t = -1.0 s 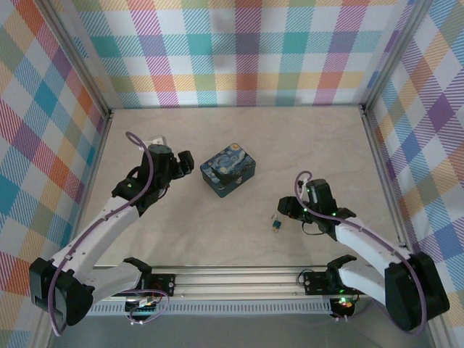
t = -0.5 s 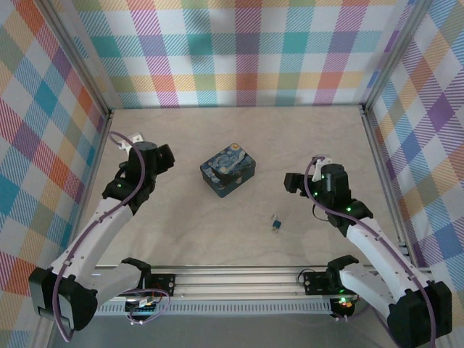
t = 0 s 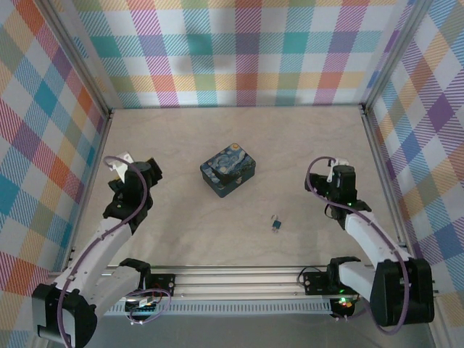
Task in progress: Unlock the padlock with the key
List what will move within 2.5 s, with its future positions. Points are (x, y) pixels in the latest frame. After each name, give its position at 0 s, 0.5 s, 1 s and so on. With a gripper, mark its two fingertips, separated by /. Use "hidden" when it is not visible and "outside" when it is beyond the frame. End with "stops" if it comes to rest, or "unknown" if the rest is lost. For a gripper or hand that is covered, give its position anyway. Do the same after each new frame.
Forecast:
robot's left gripper: (120, 176)/(146, 162) (123, 176)/(149, 163) (130, 174)/(156, 165) (141, 175)/(167, 170) (149, 172)/(174, 171) (151, 172)/(176, 173)
robot's right gripper: (312, 176)/(337, 179) (307, 176)/(332, 177) (303, 171)/(326, 170) (306, 166)/(329, 166) stops

